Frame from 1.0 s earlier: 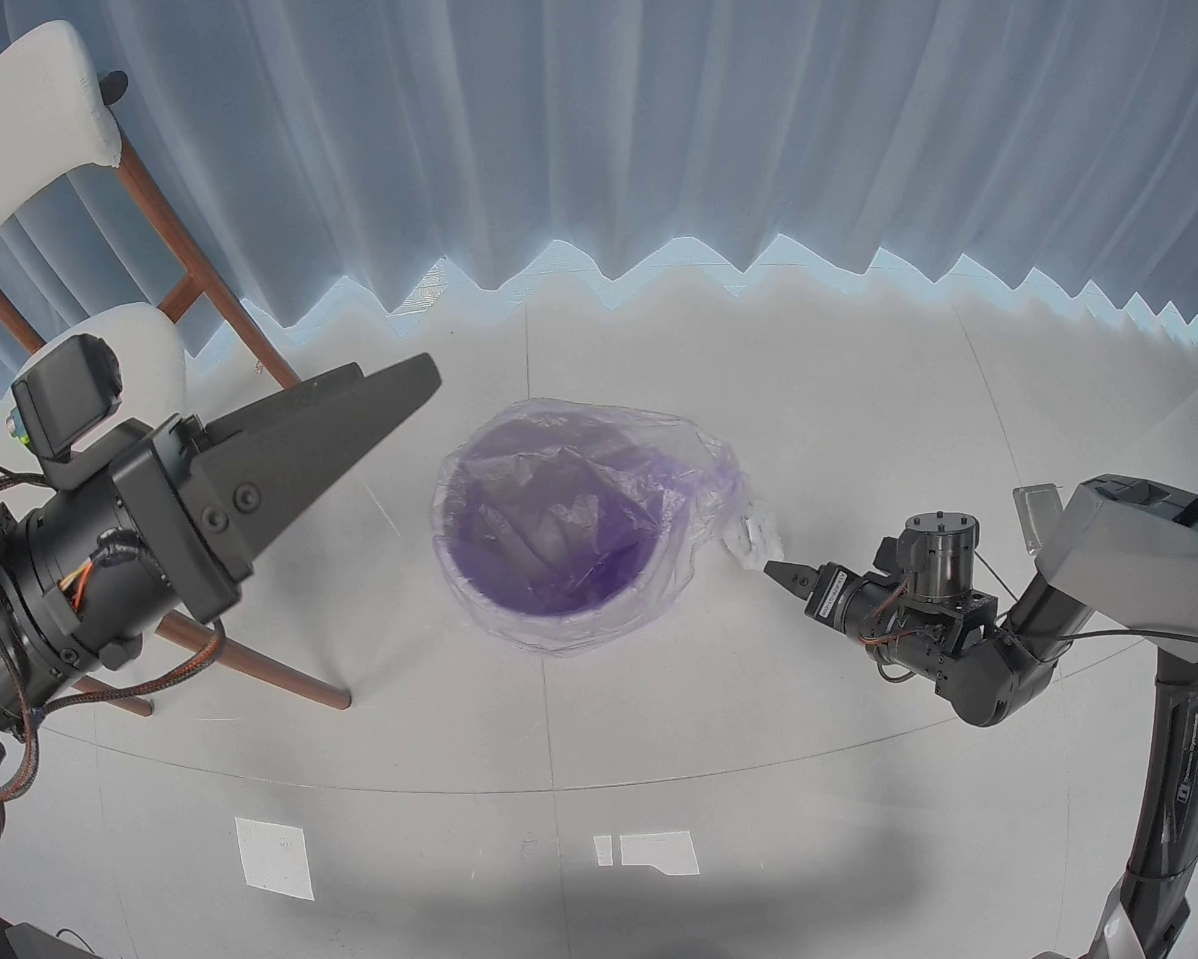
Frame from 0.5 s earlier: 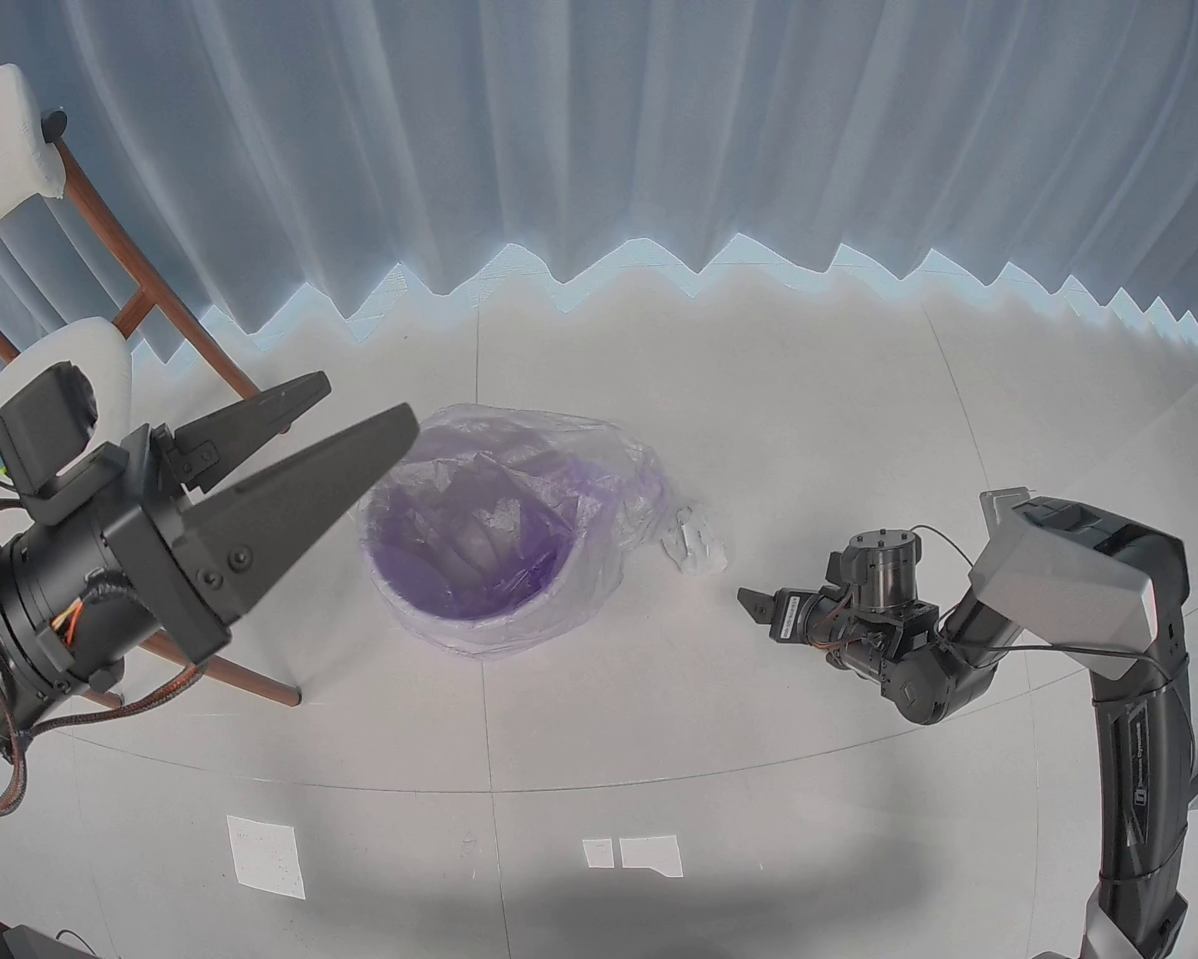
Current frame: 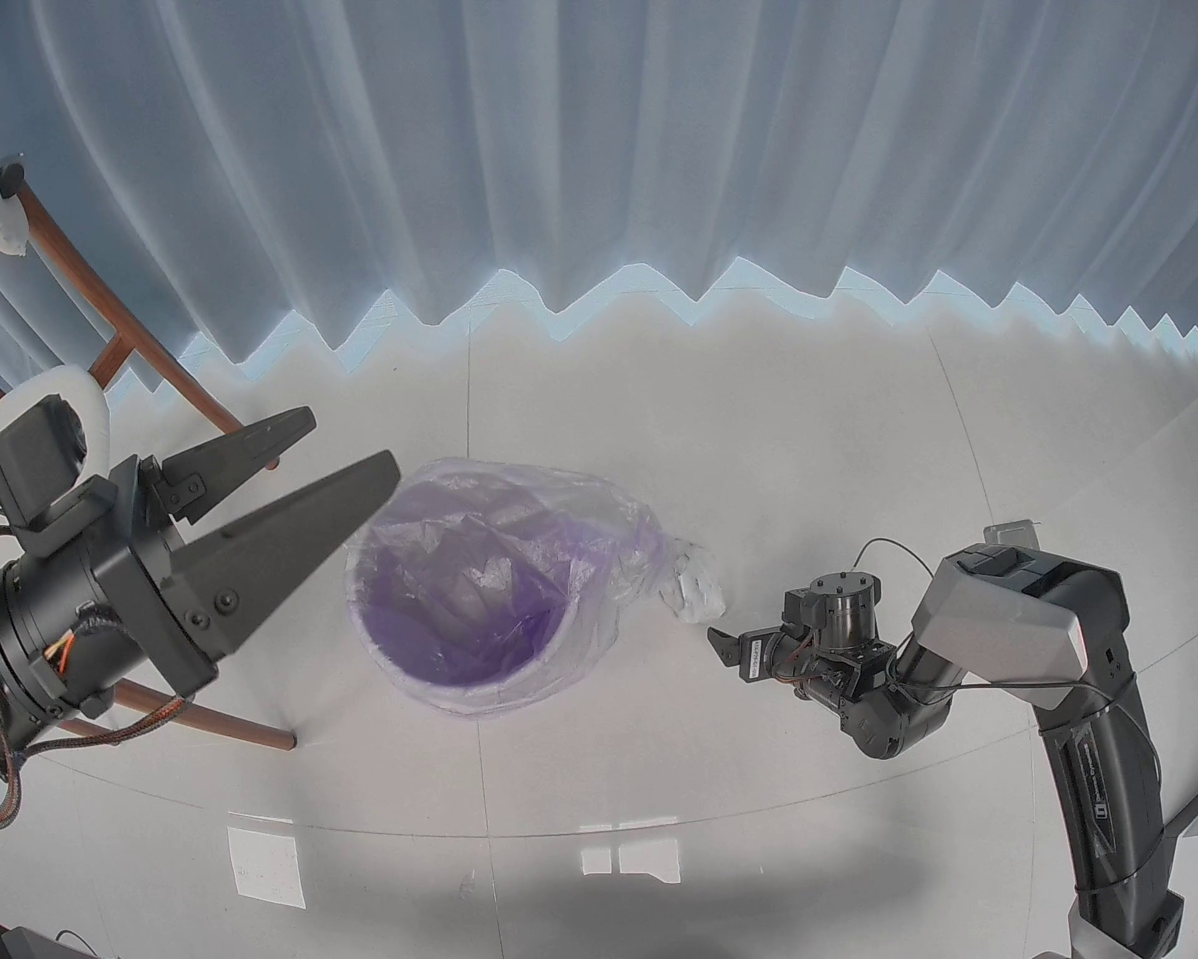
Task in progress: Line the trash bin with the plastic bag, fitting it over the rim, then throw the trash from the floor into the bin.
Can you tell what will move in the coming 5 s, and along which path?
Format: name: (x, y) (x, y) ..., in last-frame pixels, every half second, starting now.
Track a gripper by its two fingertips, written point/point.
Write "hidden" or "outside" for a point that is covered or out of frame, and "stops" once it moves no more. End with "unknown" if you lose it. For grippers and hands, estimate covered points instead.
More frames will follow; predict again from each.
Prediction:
crumpled white paper: (689, 582) (691, 616) (691, 616) (700, 611) (741, 583) (754, 562) (689, 584) (623, 607) (586, 641) (590, 673) (590, 677)
robot's left gripper: (308, 417)/(385, 467) (303, 394)/(378, 440) (303, 394)/(378, 440) (302, 399)/(379, 455) (305, 404)/(383, 464) (304, 399)/(384, 466) (294, 377)/(371, 433) (293, 377)/(368, 434) (303, 392)/(382, 457) (307, 398)/(387, 465) (310, 401)/(392, 468)
robot's right gripper: (710, 636)/(780, 623) (664, 651)/(735, 631) (639, 654)/(705, 635) (679, 642)/(683, 641) (755, 615)/(760, 615) (785, 532)/(790, 533) (668, 538)/(673, 539) (613, 596)/(618, 596) (615, 677)/(621, 676) (618, 727)/(623, 726) (621, 700)/(626, 699)

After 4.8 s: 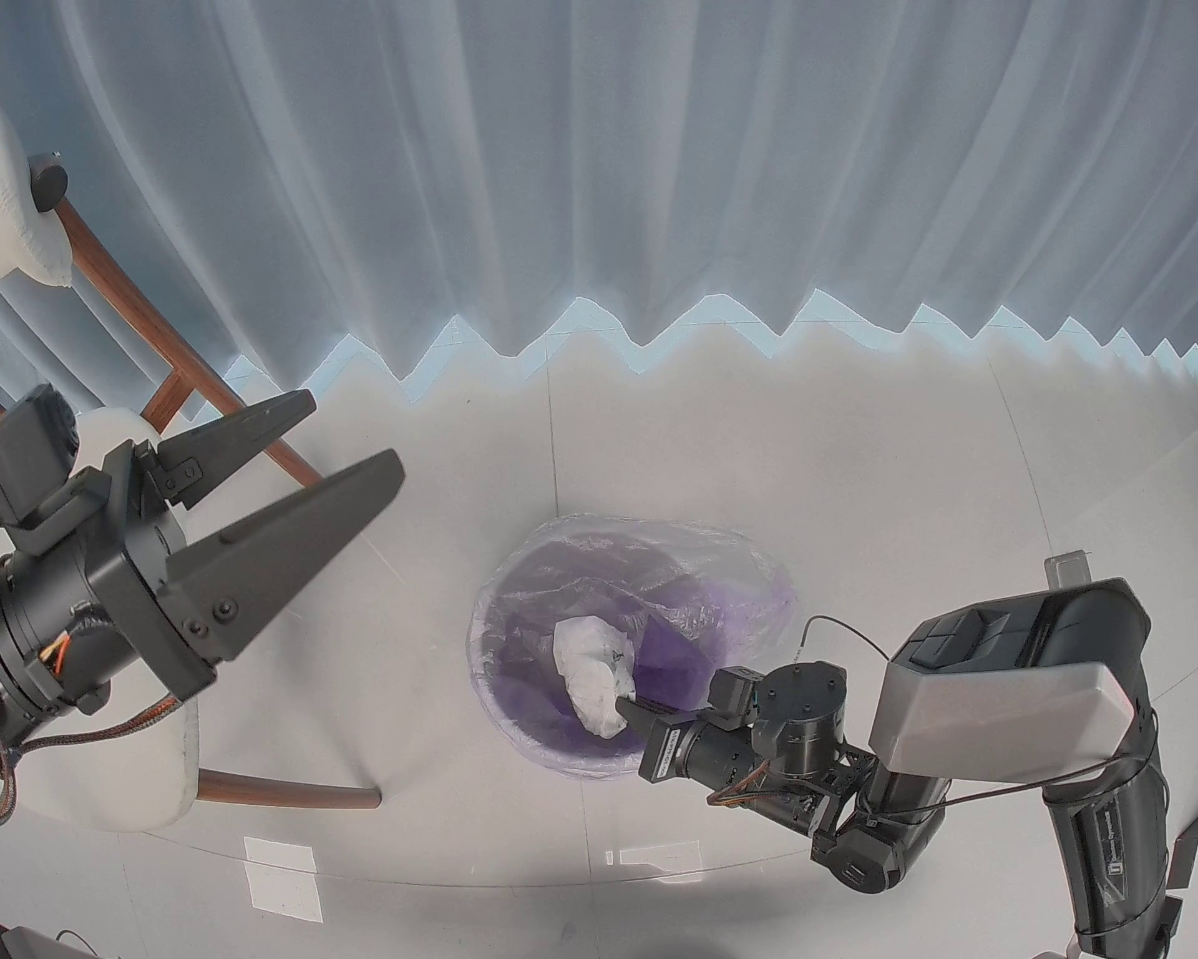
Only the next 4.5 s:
robot's left gripper: (309, 399)/(389, 467) (312, 403)/(394, 471) (313, 404)/(396, 472) (313, 404)/(396, 473) (315, 410)/(398, 481) (243, 357)/(321, 395) (19, 442)/(70, 455) (97, 800)/(181, 864) (96, 815)/(192, 891) (62, 807)/(150, 857)
robot's right gripper: (620, 708)/(625, 707) (622, 702)/(627, 701) (582, 682)/(654, 673) (591, 647)/(665, 640) (720, 668)/(803, 642) (1067, 550)/(1105, 533) (1140, 686)/(1183, 639) (1104, 814)/(1162, 756) (1118, 808)/(1176, 759) (1108, 830)/(1170, 770)

